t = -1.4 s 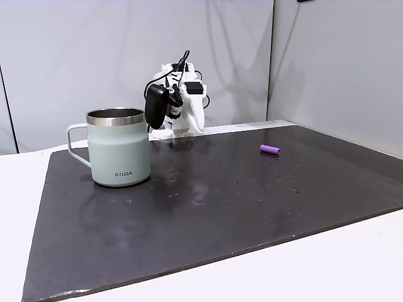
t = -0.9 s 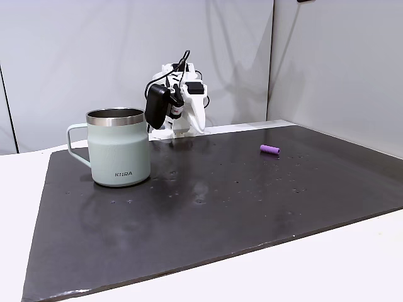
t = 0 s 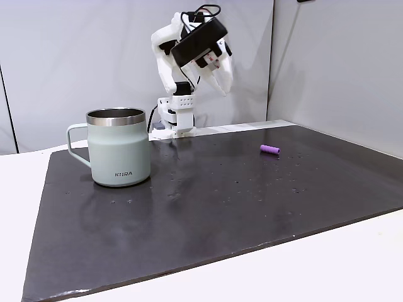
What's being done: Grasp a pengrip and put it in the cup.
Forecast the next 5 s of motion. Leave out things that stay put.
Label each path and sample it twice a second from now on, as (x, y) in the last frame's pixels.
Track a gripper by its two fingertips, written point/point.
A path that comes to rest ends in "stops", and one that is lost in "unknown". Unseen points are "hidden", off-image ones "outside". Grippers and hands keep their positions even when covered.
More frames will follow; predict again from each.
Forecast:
purple pen grip: (270, 149) (270, 149) (270, 149) (270, 149) (269, 149) (268, 150) (249, 122) (214, 81) (157, 52) (116, 56) (117, 85)
white robot gripper: (225, 96)/(228, 93) (249, 94)/(265, 90) (259, 120)/(274, 116) (262, 142)/(276, 136) (265, 149)/(276, 143) (268, 153)/(274, 147) (250, 126)/(256, 121) (213, 83)/(220, 81) (151, 51)/(160, 50) (107, 54)/(117, 53) (108, 77)/(119, 75)

